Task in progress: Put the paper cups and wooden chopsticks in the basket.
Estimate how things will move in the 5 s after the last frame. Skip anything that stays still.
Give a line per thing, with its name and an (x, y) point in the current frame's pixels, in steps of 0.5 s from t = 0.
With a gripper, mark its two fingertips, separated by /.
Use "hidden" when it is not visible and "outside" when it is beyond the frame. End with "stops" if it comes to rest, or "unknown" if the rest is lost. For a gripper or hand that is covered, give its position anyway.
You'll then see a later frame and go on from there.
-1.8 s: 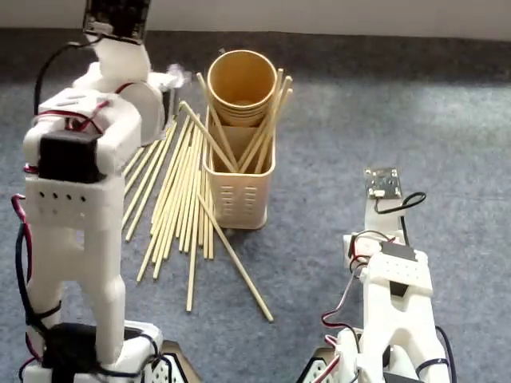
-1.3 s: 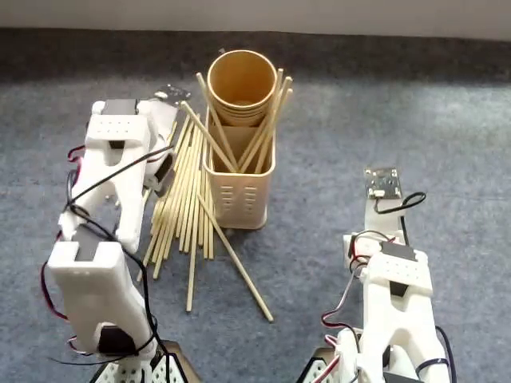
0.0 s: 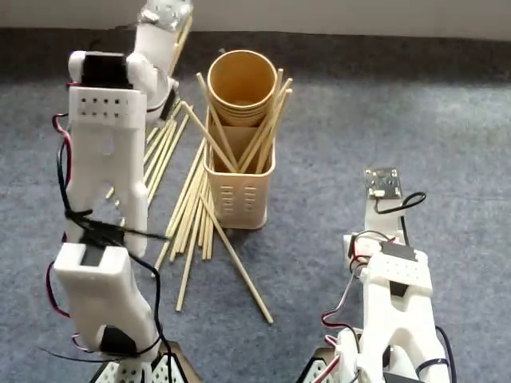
wooden chopstick: (160, 108) (214, 231) (229, 303) (216, 351) (209, 345) (202, 339) (197, 334) stops
wooden chopstick: (166, 88) (244, 68) (254, 68) (257, 68) (262, 94) (266, 121) (270, 142) stops
wooden chopstick: (144, 148) hidden hidden hidden hidden hidden (145, 149) (152, 151) (153, 115) (175, 63) (228, 69)
wooden chopstick: (149, 154) hidden hidden hidden hidden hidden (150, 154) (156, 154) (156, 117) (178, 64) (233, 69)
left gripper: (157, 100)/(166, 102) (246, 34)/(262, 37) (255, 37)/(270, 40) (259, 38)/(273, 41) (197, 77)/(215, 79) (136, 116)/(158, 117) (93, 149)/(117, 149) (127, 153)/(144, 157) (146, 120)/(158, 124) (172, 67)/(185, 68) (223, 70)/(240, 72)

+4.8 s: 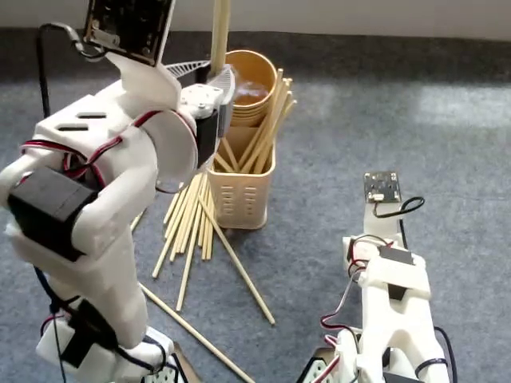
beige plastic basket: (240, 160) (240, 160) (240, 160) (240, 160) (240, 160) (240, 158) (240, 156) (248, 147) (256, 137) (263, 128) (274, 118)
stack of paper cups: (242, 89) (242, 89) (242, 89) (242, 89) (242, 89) (243, 87) (245, 85) (229, 88) (214, 92) (198, 96) (216, 80)
wooden chopstick: (209, 146) (209, 146) (209, 146) (209, 146) (209, 146) (210, 141) (211, 136) (216, 138) (222, 141) (228, 144) (234, 130)
wooden chopstick: (263, 136) (263, 136) (263, 136) (263, 136) (263, 136) (263, 134) (263, 132) (255, 135) (248, 137) (240, 140) (263, 106)
wooden chopstick: (269, 140) (269, 140) (269, 140) (269, 140) (269, 140) (269, 138) (269, 136) (258, 140) (247, 144) (236, 148) (262, 114)
wooden chopstick: (216, 68) (248, 71) (259, 81) (264, 93) (270, 105) (272, 107) (272, 106) (260, 113) (248, 120) (236, 128) (259, 94)
wooden chopstick: (220, 68) (252, 71) (261, 94) (265, 122) (269, 150) (270, 150) (269, 144) (259, 152) (249, 160) (240, 168) (253, 148)
left gripper: (211, 69)/(228, 70) (241, 71)/(258, 74) (240, 72)/(261, 76) (231, 73)/(258, 77) (221, 73)/(255, 78) (198, 128)/(226, 134) (172, 195)/(190, 203) (181, 182)/(197, 190) (191, 169)/(204, 176) (201, 156)/(211, 163) (253, 136)/(264, 143)

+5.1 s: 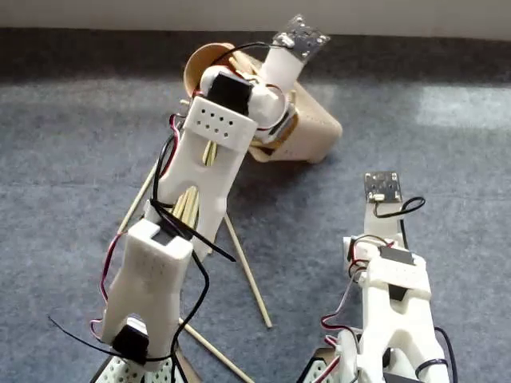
beige plastic basket: (276, 116) (289, 101) (298, 95) (310, 90) (307, 91) (307, 91) (307, 91) (307, 90) (308, 89) (313, 84) (320, 76)
stack of paper cups: (220, 77) (255, 55) (278, 40) (296, 28) (292, 30) (292, 30) (292, 30) (293, 30) (295, 28) (306, 23) (323, 15)
wooden chopstick: (244, 259) (244, 259) (244, 259) (244, 259) (244, 259) (244, 259) (244, 259) (245, 263) (248, 272) stops
wooden chopstick: (236, 128) (273, 101) (286, 77) (298, 52) (292, 56) (292, 56) (292, 56) (293, 55) (296, 53) (309, 47) (328, 38)
wooden chopstick: (267, 100) (333, 98) (349, 84) (363, 67) (359, 70) (359, 70) (359, 70) (360, 70) (362, 68) (370, 65) (381, 60)
wooden chopstick: (267, 108) (329, 99) (351, 75) (367, 57) (364, 61) (364, 61) (364, 61) (365, 60) (367, 58) (374, 55) (385, 51)
wooden chopstick: (263, 88) (301, 66) (317, 56) (333, 42) (330, 44) (330, 44) (330, 44) (330, 43) (332, 42) (343, 41) (361, 40)
wooden chopstick: (255, 144) (293, 122) (306, 112) (318, 105) (315, 112) (315, 112) (315, 113) (316, 113) (318, 111) (318, 109) (316, 106)
left gripper: (263, 132)/(275, 139) (313, 94)/(327, 102) (324, 78)/(339, 86) (272, 49)/(298, 53) (201, 76)/(231, 80) (222, 129)/(244, 139) (234, 136)/(255, 144) (238, 141)/(256, 149) (244, 160)/(257, 167) (250, 137)/(262, 143) (257, 85)/(269, 91)

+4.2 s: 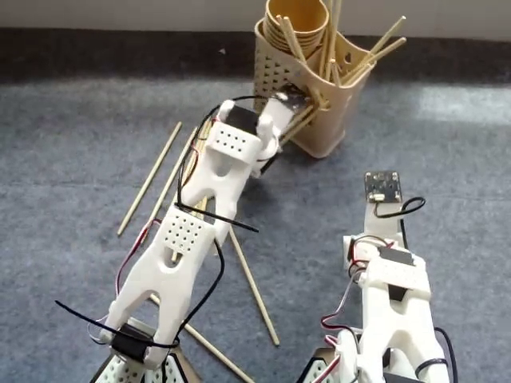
beige plastic basket: (309, 89) (316, 81) (323, 73) (339, 71) (348, 75) (348, 75) (348, 75) (348, 75) (348, 75) (347, 81) (348, 110)
stack of paper cups: (296, 27) (313, 20) (330, 12) (357, 20) (370, 34) (370, 34) (370, 34) (370, 34) (370, 34) (371, 41) (387, 80)
wooden chopstick: (297, 52) (316, 43) (336, 35) (367, 46) (383, 64) (383, 64) (383, 64) (383, 64) (383, 64) (383, 72) (383, 112)
wooden chopstick: (363, 68) (374, 63) (386, 58) (395, 69) (406, 83) (409, 83) (409, 83) (409, 83) (409, 83) (408, 91) (414, 132)
wooden chopstick: (367, 57) (378, 53) (389, 49) (399, 61) (396, 82) (395, 83) (395, 83) (395, 83) (395, 83) (396, 86) (406, 110)
wooden chopstick: (332, 41) (350, 40) (369, 39) (385, 57) (387, 76) (387, 76) (387, 76) (387, 76) (387, 76) (388, 87) (391, 132)
wooden chopstick: (319, 110) (317, 108) (315, 106) (293, 120) (273, 136) (273, 136) (273, 136) (273, 136) (273, 136) (271, 141) (266, 150)
left gripper: (246, 168)/(257, 174) (253, 116)/(264, 122) (260, 65)/(272, 70) (261, 27)/(274, 32) (225, 46)/(238, 49) (190, 112)/(201, 115) (145, 155)/(155, 156) (126, 169)/(136, 169) stops
right gripper: (368, 256)/(378, 256) (368, 256)/(378, 256) (368, 256)/(378, 256) (368, 256)/(378, 256) (368, 256)/(378, 256) (368, 256)/(378, 256) (377, 157)/(389, 159) (354, 100)/(369, 102) (321, 97)/(343, 99) (309, 116)/(338, 114) (302, 144)/(329, 134)

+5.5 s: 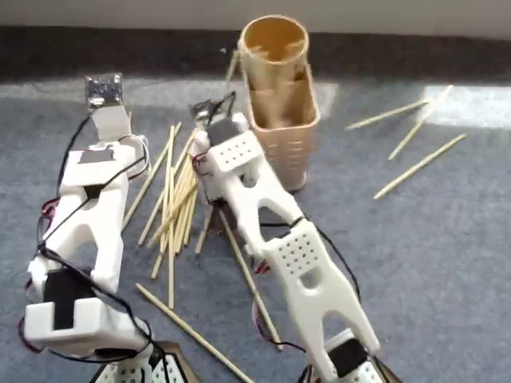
wooden chopstick: (267, 88) (263, 100) (258, 112) (255, 120) stops
wooden chopstick: (390, 114) (383, 116) (377, 118) stops
wooden chopstick: (226, 128) (226, 129) (225, 130) (225, 130) (225, 130) (226, 131) (236, 136) stops
wooden chopstick: (149, 179) (149, 179) (149, 179) (149, 179) (149, 179) (152, 177) (169, 164) (162, 169) (156, 174) stops
wooden chopstick: (214, 192) (215, 192) (216, 192) (216, 192) (216, 192) (219, 192) (224, 192) stops
wooden chopstick: (198, 183) (198, 183) (198, 183) (198, 183) (198, 183) (196, 180) (180, 164) (191, 173) (200, 182) stops
left gripper: (126, 169)/(136, 169) (126, 169)/(136, 169) (126, 169)/(136, 169) (120, 164)/(136, 165) (133, 166)/(164, 174) (170, 181)/(209, 195) (172, 153)/(187, 160) (180, 90)/(195, 94) (204, 33)/(221, 35) (284, 6)/(302, 10) (266, 10)/(293, 14)
right gripper: (209, 203)/(228, 195) (235, 188)/(252, 181) (260, 173)/(277, 167) (305, 186)/(324, 184) (343, 234)/(363, 236) (335, 257)/(347, 255) stops

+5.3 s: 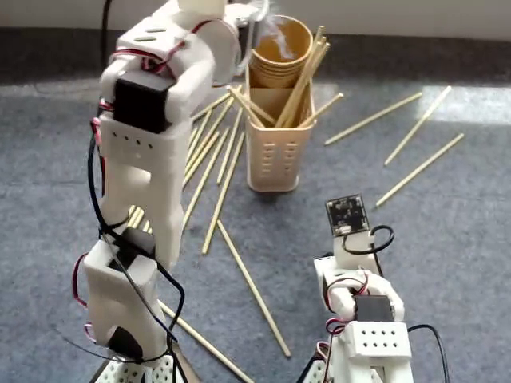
wooden chopstick: (156, 174) (156, 174) (160, 168) (159, 169) (150, 180) (148, 182) (148, 182) (148, 182) (148, 182) (147, 177) (144, 160)
left gripper: (224, 8)/(263, 11) (132, 148)/(169, 158) (153, 167)/(176, 177) (172, 116)/(186, 121) (188, 26)/(204, 29) (252, 3)/(269, 6) (180, 32)/(205, 32) (71, 71)/(106, 65) (89, 132)/(124, 135) (129, 179)/(158, 191) (134, 156)/(147, 164)

